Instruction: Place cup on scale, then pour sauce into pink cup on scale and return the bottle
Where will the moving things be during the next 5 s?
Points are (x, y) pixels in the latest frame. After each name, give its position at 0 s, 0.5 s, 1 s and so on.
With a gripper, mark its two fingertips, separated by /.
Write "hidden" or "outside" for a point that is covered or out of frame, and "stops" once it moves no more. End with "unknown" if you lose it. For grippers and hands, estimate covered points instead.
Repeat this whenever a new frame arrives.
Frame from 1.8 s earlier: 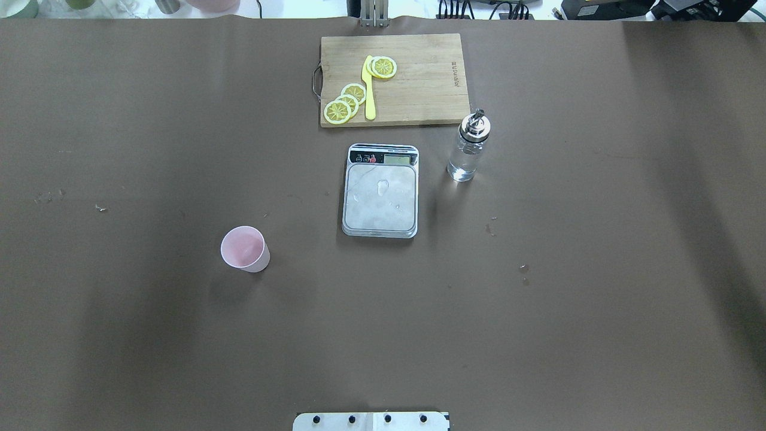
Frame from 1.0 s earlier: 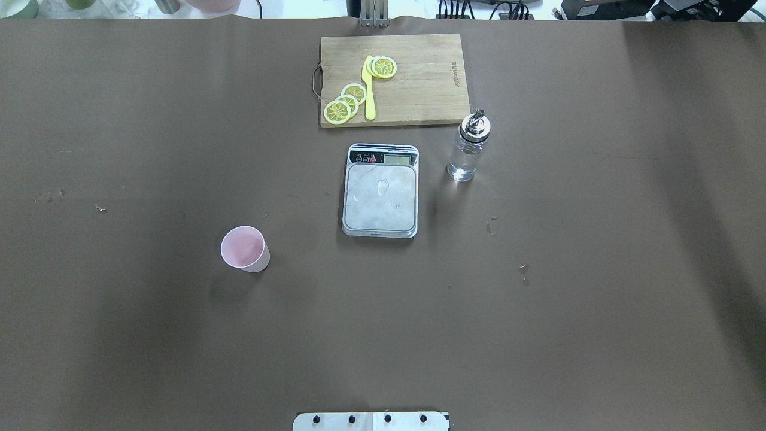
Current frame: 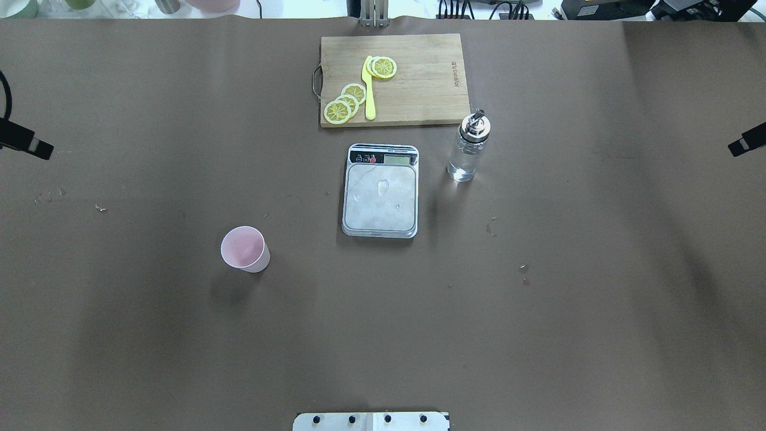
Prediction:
pink plastic cup: (245, 249) (245, 249) (245, 249) (245, 249) (245, 249) (245, 249) (245, 249) (245, 249) (245, 249) (252, 242) (274, 221)
robot's left gripper: (5, 143)/(48, 153) (86, 160)/(130, 164) (166, 182)/(209, 190) (203, 210)/(245, 221) (201, 208)/(239, 224) (199, 208)/(237, 225) (199, 209)/(237, 226) (199, 222)/(236, 238) (206, 239)/(242, 254) (223, 248)/(244, 257) (233, 245)/(234, 246)
robot's right gripper: (730, 152)/outside (681, 151)/(718, 134) (625, 160)/(659, 142) (586, 166)/(618, 147) (555, 163)/(586, 143) (531, 171)/(559, 150) (525, 174)/(553, 154) stops

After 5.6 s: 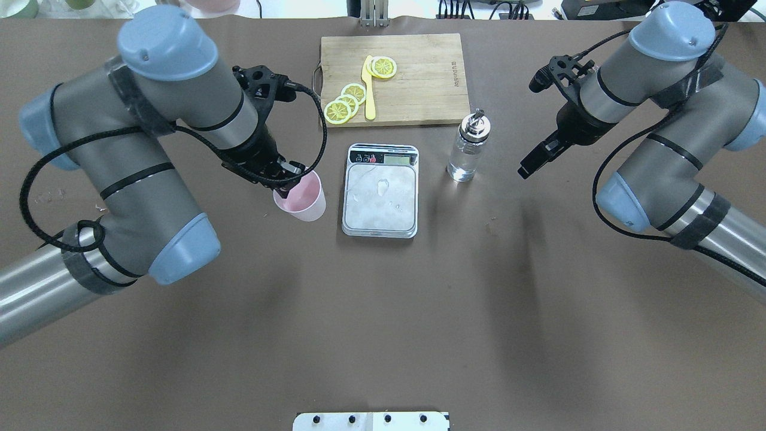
pink plastic cup: (299, 195) (358, 162) (372, 155) (373, 165) (369, 180) (375, 179) stops
robot's left gripper: (286, 190)/(287, 191) (340, 158)/(341, 159) (357, 147)/(359, 147) (354, 160)/(355, 161) (350, 176)/(352, 176) (356, 176)/(358, 176) (356, 173)/(365, 176) (344, 165)/(382, 175) (333, 154)/(377, 166) (297, 127)/(344, 139) (272, 109)/(320, 119)
robot's right gripper: (521, 176)/(550, 155) (520, 176)/(548, 156) (520, 176)/(549, 155) (520, 176)/(549, 155) (520, 176)/(549, 155) (520, 176)/(549, 155) (520, 176)/(549, 155) (518, 174)/(546, 153) (513, 167)/(540, 144) (506, 164)/(533, 139) (501, 174)/(527, 148)

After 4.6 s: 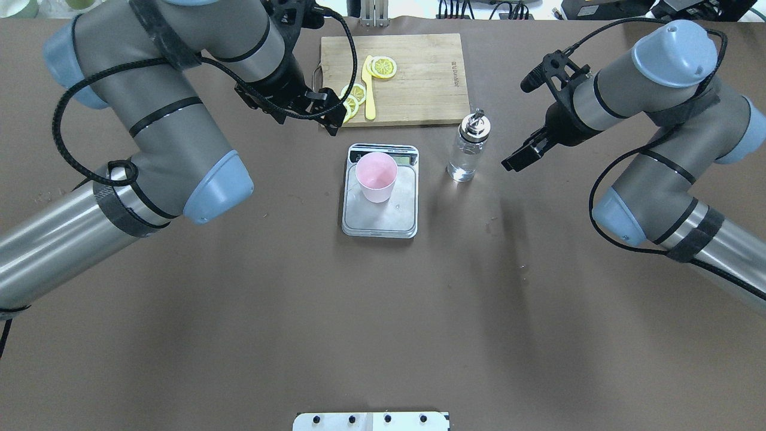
robot's left gripper: (287, 120)/(334, 131) (271, 107)/(319, 117) (268, 103)/(316, 113) (266, 99)/(315, 110) (230, 105)/(278, 118) (183, 107)/(230, 123) (144, 104)/(190, 120) (125, 94)/(172, 111) (115, 87)/(164, 105) stops
robot's right gripper: (505, 167)/(531, 141) (497, 173)/(524, 148) (479, 173)/(508, 147) (475, 174)/(504, 149) (472, 166)/(503, 141) (469, 167)/(500, 142) (466, 171)/(497, 146) (458, 165)/(489, 142) (453, 160)/(484, 137) (452, 161)/(483, 138) (456, 159)/(478, 143)

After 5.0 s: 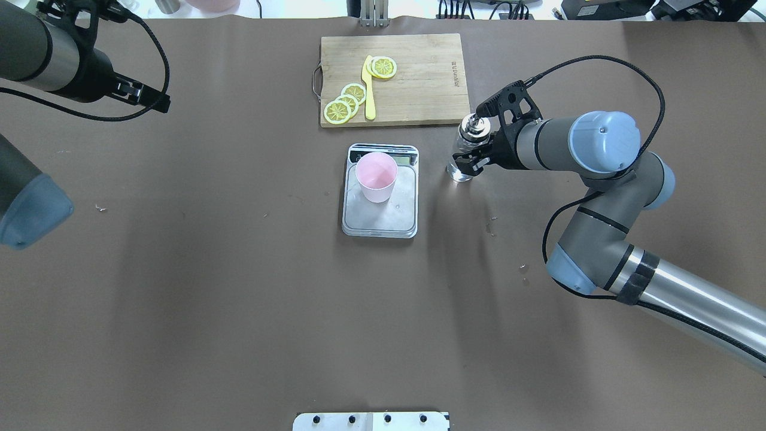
clear glass bottle with metal spout: (468, 147) (468, 147) (469, 141) (471, 133) (474, 127) (481, 124) (480, 129) (477, 136) (476, 140) hidden hidden
robot's left gripper: (116, 88)/(165, 106) (116, 86)/(165, 104) (115, 84)/(164, 102) (115, 83)/(165, 101) (112, 83)/(162, 101) (68, 76)/(119, 92) outside/(30, 75) outside outside outside outside
robot's right gripper: (456, 159)/(478, 143) (456, 159)/(478, 143) (453, 155)/(475, 139) (452, 150)/(475, 135) (460, 139)/(485, 123) (471, 138)/(497, 120) (467, 145)/(495, 125) (462, 153)/(489, 131) (464, 157)/(491, 134) (466, 161)/(493, 136) (450, 166)/(474, 139)

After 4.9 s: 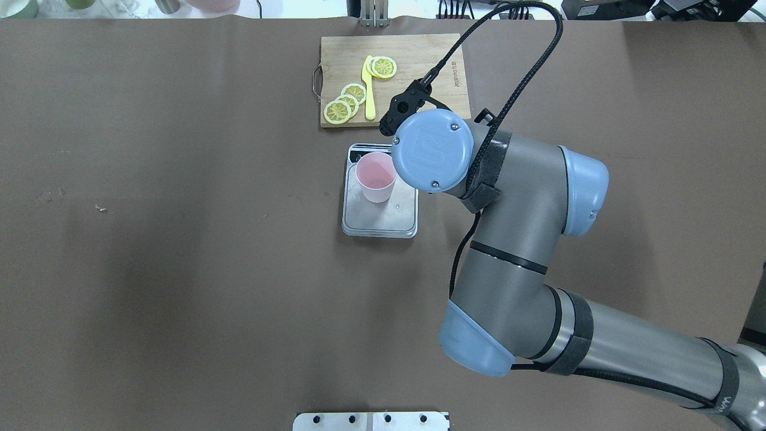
clear glass bottle with metal spout: hidden (461, 126) (456, 117) (456, 107) (464, 104) (458, 112) stops
robot's right gripper: (452, 167)/(477, 140) (450, 152)/(472, 123) (444, 133)/(463, 103) (456, 120)/(473, 90) (461, 121)/(476, 90) (456, 130)/(468, 100) (458, 132)/(468, 102) (459, 132)/(467, 102) (460, 129)/(466, 99) (459, 128)/(463, 99) (454, 127)/(456, 99)

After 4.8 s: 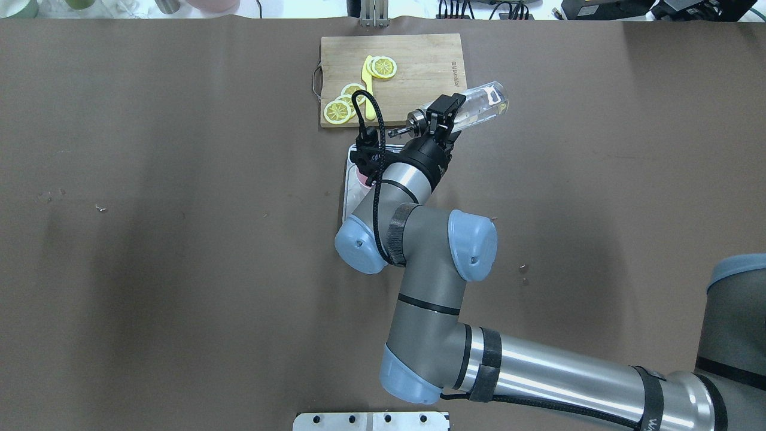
clear glass bottle with metal spout: (456, 111) (454, 111) (453, 111) (453, 118) (461, 132) hidden (534, 105) (569, 98) (633, 105) (664, 114) (686, 122)
robot's right gripper: (457, 127)/(460, 99) (453, 127)/(455, 98) (453, 126)/(455, 98) (453, 133)/(459, 106) (457, 147)/(470, 119) (478, 153)/(501, 128) (517, 125)/(547, 105) (565, 110)/(597, 96) (623, 116)/(654, 106) (658, 125)/(687, 117) (677, 139)/(705, 133)

